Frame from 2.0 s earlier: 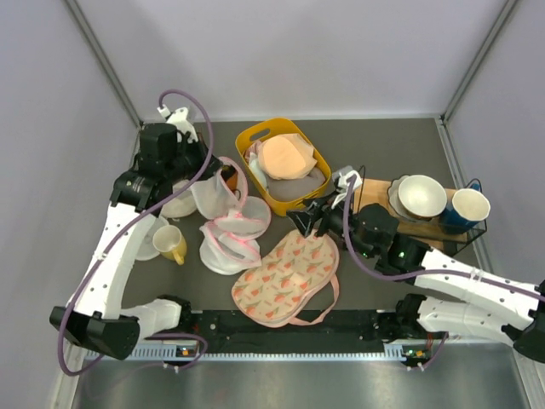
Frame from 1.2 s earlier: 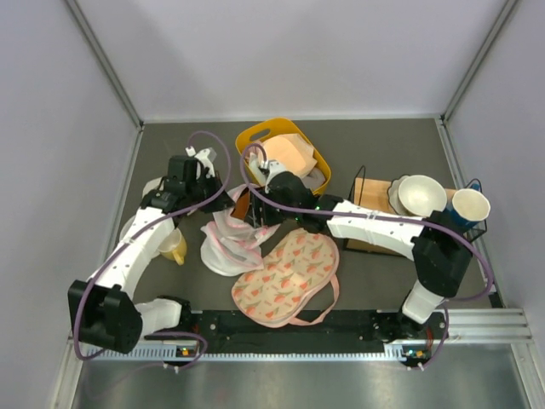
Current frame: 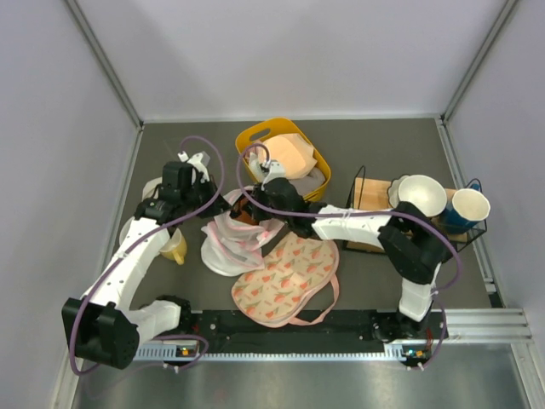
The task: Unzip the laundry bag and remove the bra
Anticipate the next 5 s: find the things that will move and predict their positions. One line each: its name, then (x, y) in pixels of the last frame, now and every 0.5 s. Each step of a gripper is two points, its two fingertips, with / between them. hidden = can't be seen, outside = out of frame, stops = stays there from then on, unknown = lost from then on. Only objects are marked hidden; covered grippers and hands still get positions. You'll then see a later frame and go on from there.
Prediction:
orange bra with black straps: (244, 211) (245, 203) (254, 181) (273, 127) (279, 142) (288, 151) stops
mustard yellow satin bra: hidden hidden (245, 212) (243, 209) (234, 208) (234, 208) (235, 209) (237, 214) stops
robot's left gripper: (230, 207)/(230, 207) (223, 207)/(223, 207) (223, 208)/(223, 208) (222, 207)/(222, 207) (216, 200)/(216, 200) (216, 201)/(216, 201) (216, 201)/(216, 201) (219, 216)/(219, 216) stops
robot's right gripper: (244, 206)/(244, 206) (247, 184)/(247, 184) (257, 148)/(257, 148) (276, 83)/(276, 83) (279, 127)/(279, 127) (277, 165)/(277, 165) (268, 162)/(285, 161) (253, 199)/(267, 194) (236, 215)/(250, 210) (229, 233)/(237, 230) (236, 205)/(236, 205)

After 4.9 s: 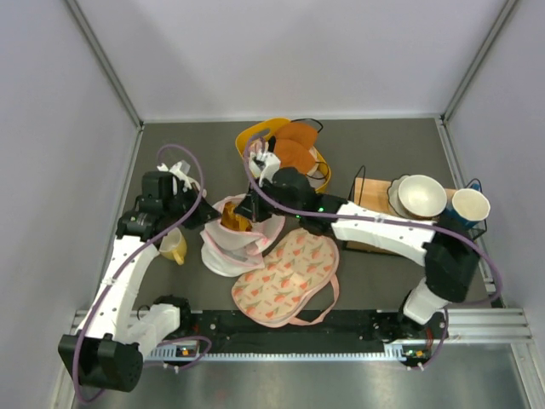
mustard yellow satin bra: (236, 218) (240, 206) (257, 161) (294, 138) (292, 168) (295, 169) (295, 168) (297, 168) (300, 168) stops
robot's left gripper: (220, 215)/(220, 215) (219, 219)/(219, 219) (220, 222)/(220, 222) (214, 211)/(214, 211) (215, 210)/(215, 210) (214, 210)/(214, 210) (214, 210)/(214, 210) (212, 211)/(212, 211) stops
robot's right gripper: (235, 209)/(235, 209) (240, 182)/(240, 182) (265, 100)/(265, 100) (281, 101)/(281, 101) (282, 163)/(284, 163) (284, 146)/(295, 147) (283, 181)/(285, 181) (284, 140)/(294, 140) (277, 139)/(285, 140) (266, 124)/(284, 124) (285, 122)/(313, 120)

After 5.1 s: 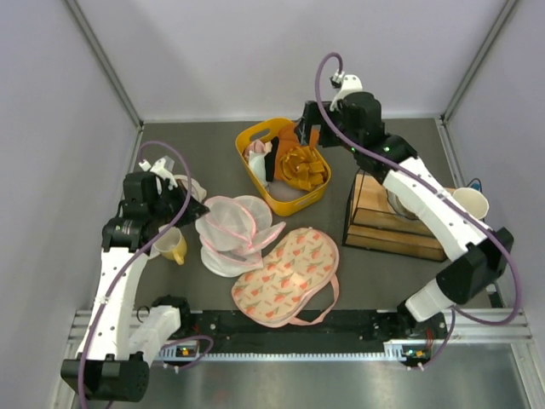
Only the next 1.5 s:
white mesh laundry bag with pink trim: (234, 227) (227, 228) (206, 192) (205, 160)
robot's left gripper: (207, 209)/(207, 209) (197, 211)/(197, 211) (180, 156)/(180, 156) (179, 106)/(179, 106)
robot's right gripper: (295, 129)/(325, 126) (319, 153)/(350, 150) (320, 156)/(352, 153) (318, 158)/(348, 154)

